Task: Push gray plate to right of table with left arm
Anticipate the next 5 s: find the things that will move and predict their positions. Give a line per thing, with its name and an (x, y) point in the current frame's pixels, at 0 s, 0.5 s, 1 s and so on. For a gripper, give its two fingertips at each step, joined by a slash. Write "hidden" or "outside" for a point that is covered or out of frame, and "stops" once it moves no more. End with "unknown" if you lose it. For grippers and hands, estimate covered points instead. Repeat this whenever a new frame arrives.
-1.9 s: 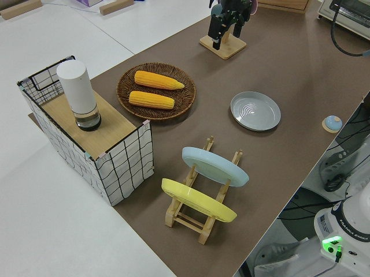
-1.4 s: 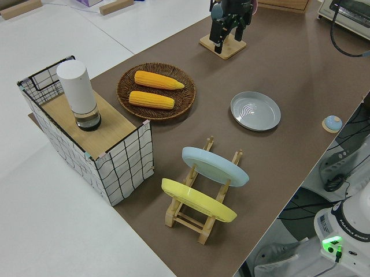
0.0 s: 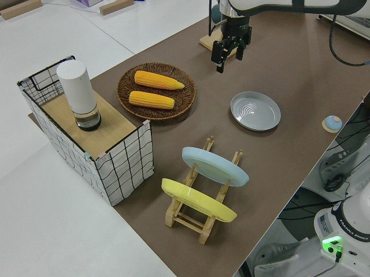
gray plate: (256, 111) (256, 111) (256, 111) (256, 111) (256, 111) (256, 111) (254, 109) (253, 108) (257, 103) (267, 96) (278, 88)
robot's left gripper: (237, 61)/(219, 73) (233, 77)/(217, 88) (234, 92)/(218, 103) (239, 102)/(221, 111) (240, 106)/(220, 114) (239, 109)/(221, 116) (232, 113)/(227, 115) (230, 113)/(229, 114) (232, 112)/(231, 112) (244, 104)/(243, 105) (257, 97)/(257, 98)

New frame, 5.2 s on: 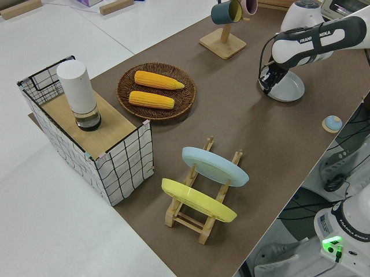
gray plate: (282, 85) (294, 76) (306, 68) (312, 62) stops
robot's left gripper: (266, 93)/(265, 93) (283, 83)/(282, 84) (294, 75)/(294, 76) (301, 70)/(301, 70) (301, 69)/(299, 72) (304, 62)/(294, 71) (297, 43)/(287, 53) (283, 28)/(271, 36) (269, 20)/(254, 27) (253, 20)/(237, 28) (245, 38)/(228, 46)

